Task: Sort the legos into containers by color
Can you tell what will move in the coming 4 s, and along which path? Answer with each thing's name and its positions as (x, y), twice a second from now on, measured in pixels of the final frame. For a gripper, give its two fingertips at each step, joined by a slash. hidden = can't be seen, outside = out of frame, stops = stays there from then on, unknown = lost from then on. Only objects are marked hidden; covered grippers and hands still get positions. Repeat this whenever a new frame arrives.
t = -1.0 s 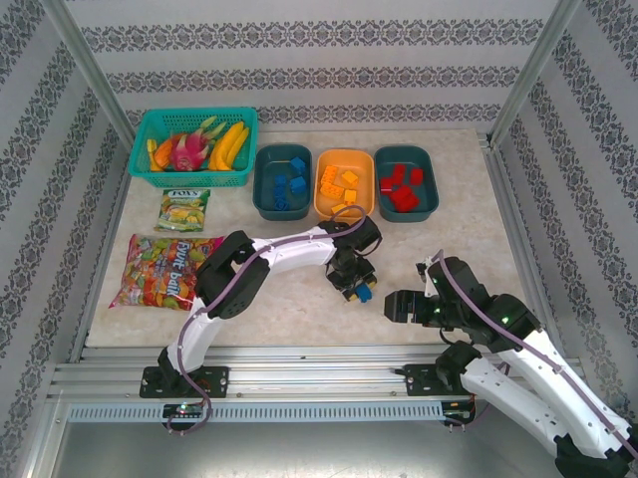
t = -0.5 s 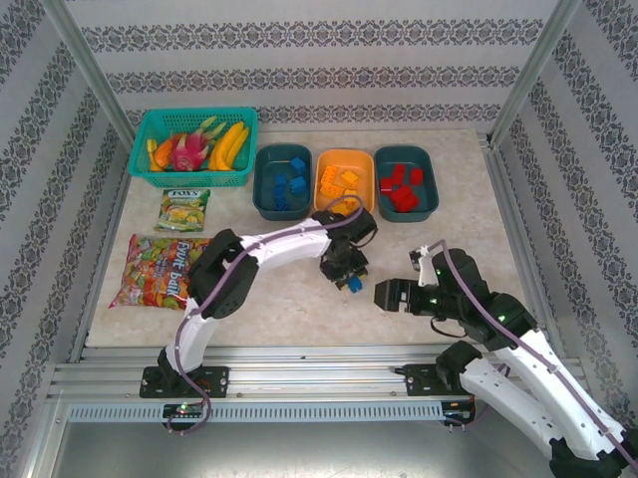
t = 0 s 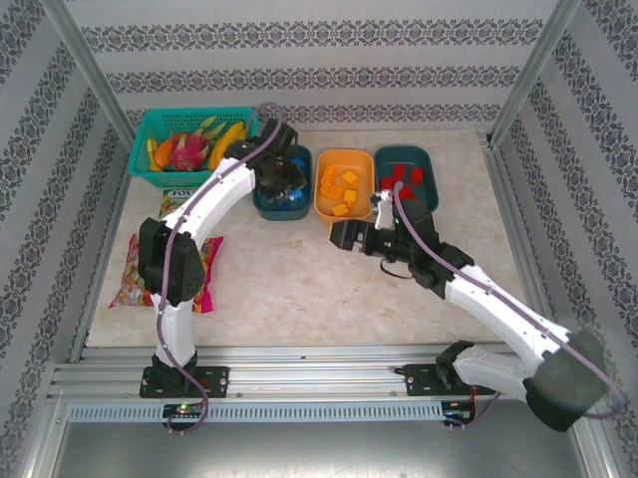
robot's left gripper: (289, 195)/(299, 188) (285, 175)/(295, 170) (288, 194)/(298, 189) (285, 198)/(304, 188) (238, 196)/(273, 182) (171, 257)/(210, 254) (180, 237)/(214, 234) (185, 235)/(218, 233) (183, 229)/(217, 226)
robot's right gripper: (330, 230)/(352, 235) (313, 188)/(336, 194) (317, 191)/(341, 199) (320, 194)/(345, 202) (367, 198)/(403, 200) (411, 250)/(449, 249) (410, 228)/(445, 228) (417, 221)/(451, 223) (417, 218)/(451, 220)

